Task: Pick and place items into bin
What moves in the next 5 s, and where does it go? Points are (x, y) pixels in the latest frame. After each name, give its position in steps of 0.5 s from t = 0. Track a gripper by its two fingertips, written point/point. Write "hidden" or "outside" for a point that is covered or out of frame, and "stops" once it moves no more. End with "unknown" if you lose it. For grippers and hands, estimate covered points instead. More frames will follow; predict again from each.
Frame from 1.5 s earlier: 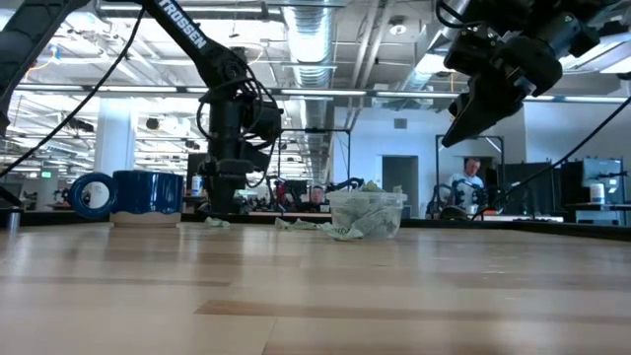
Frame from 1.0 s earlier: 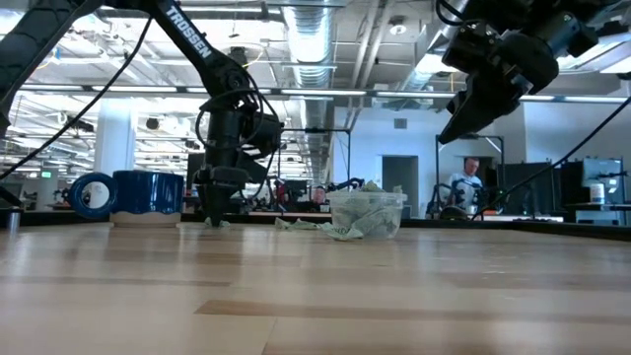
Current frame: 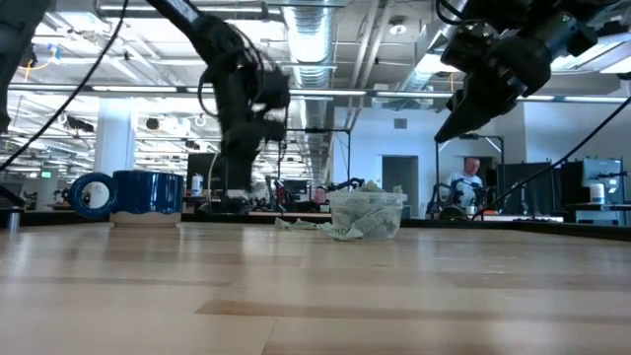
crumpled pale green wrapper: (246, 190) (295, 184) (344, 177) (356, 179) (358, 184) stops
crumpled pale green wrapper: (289, 224) (289, 224) (289, 224) (289, 224) (289, 224) (289, 224) (289, 224) (289, 224) (289, 224) (289, 208) (290, 193)
robot's left gripper: (245, 196)/(245, 196) (353, 133)/(353, 133) (354, 183)/(354, 183) (356, 182)/(356, 182) (349, 186)/(350, 184) (322, 171)/(325, 168) (285, 193)/(297, 189) (275, 211)/(288, 208) (276, 221)/(290, 219) (273, 229)/(285, 228) (279, 216)/(280, 216)

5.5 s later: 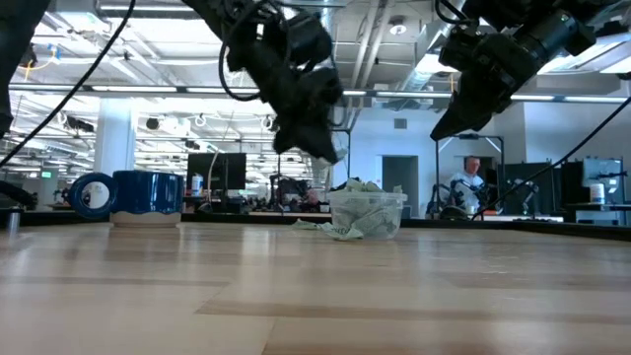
crumpled pale green wrapper: (331, 160) (348, 161) (349, 180) stops
robot's left gripper: (333, 164)/(333, 164) (353, 156)/(353, 156) (351, 184)/(352, 184) (340, 173)/(343, 170) (290, 170)/(288, 173) (297, 188)/(293, 192) (308, 194)/(300, 199) (304, 219)/(297, 223) (300, 223)/(291, 225) stops
robot's right gripper: (434, 134)/(432, 138) (434, 134)/(432, 137) (435, 135)/(433, 138) (435, 136)/(434, 139) (435, 136)/(434, 139) (425, 130)/(424, 133) (415, 126)/(415, 128) stops

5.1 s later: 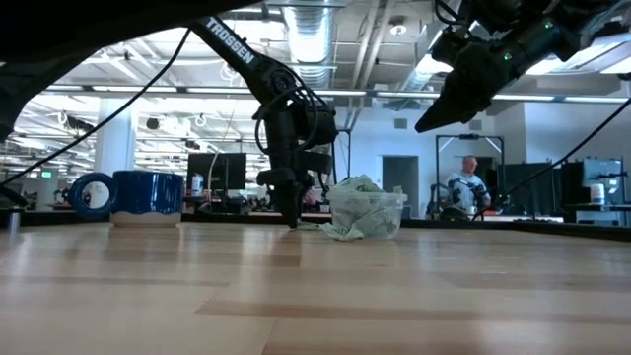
crumpled pale green wrapper: (310, 225) (309, 215) (309, 205) (343, 183) (377, 161) (372, 186) stops
robot's left gripper: (297, 227)/(294, 228) (295, 227)/(295, 227) (293, 210)/(293, 210) (334, 167)/(334, 167) (360, 165)/(360, 165) (356, 198)/(356, 198) (354, 197)/(354, 197) (349, 192)/(346, 193) (339, 161)/(337, 161) (297, 153)/(293, 150) (307, 96)/(306, 90)
robot's right gripper: (416, 128)/(416, 129) (417, 128)/(416, 130) (418, 129)/(417, 131) (424, 136)/(424, 138) (425, 137)/(424, 138) (427, 139)/(426, 141) (426, 138)/(426, 140) (426, 138)/(426, 140) (427, 139)/(426, 141) (460, 151)/(459, 155) (490, 103)/(487, 110)

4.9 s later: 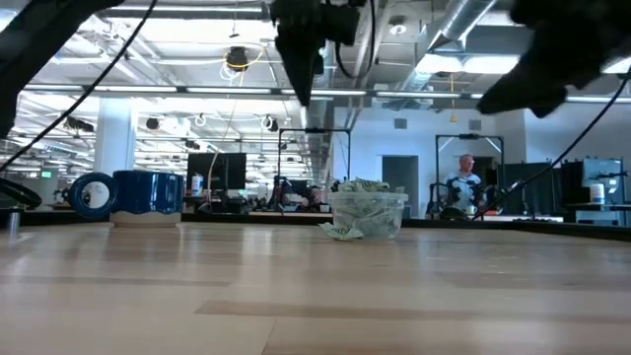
crumpled printed green wrapper: (341, 232) (341, 232) (341, 232) (341, 232) (341, 232) (340, 232) (336, 232) (331, 231) (325, 231) (326, 230) (330, 230)
robot's left gripper: (302, 109)/(300, 104) (318, 78)/(316, 70) (302, 98)/(300, 91) (281, 110)/(279, 103) (280, 123)/(278, 116) (283, 120)/(282, 113) stops
robot's right gripper: (478, 107)/(476, 112) (465, 158)/(464, 164) (397, 234)/(401, 234) (353, 253)/(361, 252) (349, 250)/(363, 250) (353, 252)/(364, 250) (365, 252)/(377, 249) (350, 246)/(363, 242) (343, 244)/(356, 240) (332, 238)/(341, 236) (339, 236)/(340, 236)

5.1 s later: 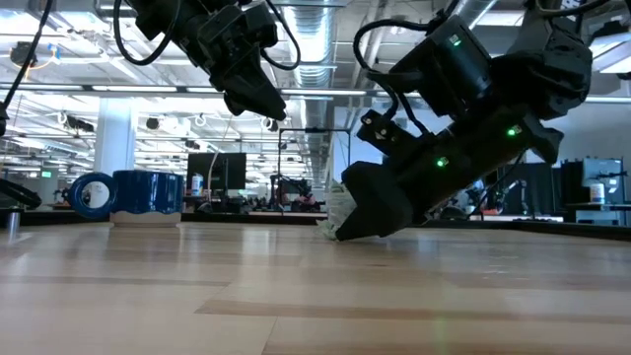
crumpled printed green wrapper: (331, 230) (347, 200) (363, 171) (368, 166) (368, 177) stops
robot's left gripper: (285, 116)/(284, 109) (285, 116)/(284, 109) (285, 117)/(284, 110) (285, 117)/(285, 110) (285, 117)/(285, 110) (285, 117)/(285, 110) (295, 108)/(295, 101) (321, 8)/(322, 2) outside outside outside
robot's right gripper: (341, 237)/(341, 237) (350, 180)/(350, 180) (377, 121)/(377, 121) (376, 165)/(376, 165) (378, 171)/(378, 171) (376, 165)/(379, 164) (388, 111)/(390, 112) (400, 55)/(400, 55) outside outside outside

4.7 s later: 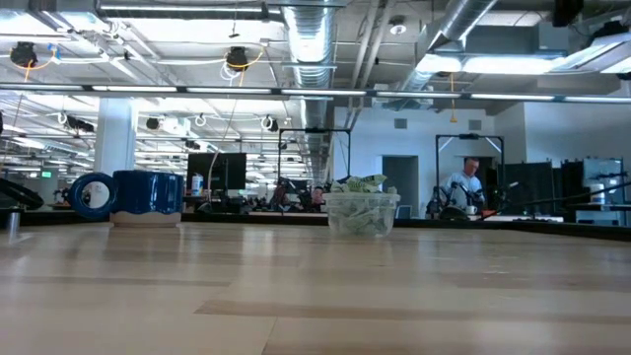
robot's left gripper: outside outside outside outside outside outside (152, 3)/(152, 2) (170, 82)/(170, 82) (169, 87)/(169, 87) stops
robot's right gripper: outside outside outside outside outside outside (516, 25)/(516, 25) (510, 75)/(510, 75) stops

